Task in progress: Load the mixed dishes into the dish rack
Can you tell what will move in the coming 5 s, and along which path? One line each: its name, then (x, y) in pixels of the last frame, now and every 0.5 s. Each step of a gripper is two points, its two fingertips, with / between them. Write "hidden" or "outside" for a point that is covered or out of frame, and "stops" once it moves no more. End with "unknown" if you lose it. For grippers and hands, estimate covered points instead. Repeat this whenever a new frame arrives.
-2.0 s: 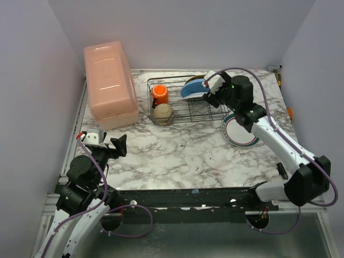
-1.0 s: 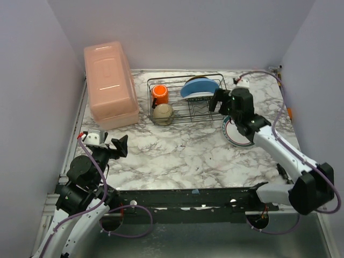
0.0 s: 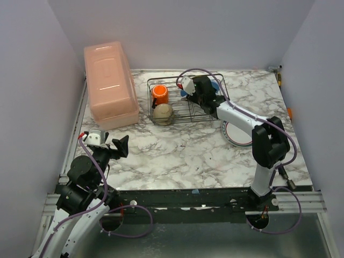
white plate with green and red rim: (241, 130) (241, 130) (241, 130) (241, 130) (241, 130) (241, 130) (241, 130) (241, 129) (242, 127) (251, 125) (260, 116)
robot's right gripper: (203, 97)/(208, 88) (208, 80)/(211, 77) (210, 81)/(213, 78) (210, 90)/(226, 80) (226, 104)/(246, 102) (257, 117)/(271, 129) (253, 131)/(260, 144) (251, 133)/(254, 140) (251, 137)/(251, 138) (268, 137)/(268, 137) (281, 129)/(281, 129)

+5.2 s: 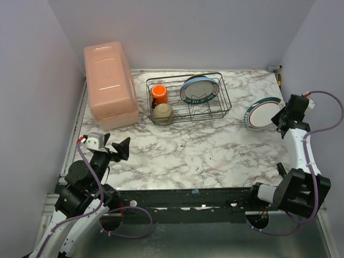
white plate with green and red rim: (264, 113) (250, 103) (235, 92) (220, 81) (207, 85) (203, 90) (202, 94) (200, 99) stops
robot's right gripper: (278, 120)/(278, 120) (281, 105)/(281, 105) (274, 85)/(274, 85) (238, 77)/(238, 77) (221, 78)/(221, 78) (214, 80)/(214, 80) (207, 86)/(207, 86) (204, 91)/(204, 91) (204, 93)/(205, 91) (204, 101)/(207, 83) (206, 108)/(215, 90)

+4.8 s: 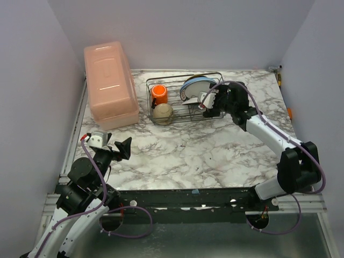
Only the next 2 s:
robot's right gripper: (206, 106)/(210, 87) (209, 104)/(226, 90) (228, 103)/(244, 105) (251, 124)/(264, 124) (243, 133)/(255, 132)

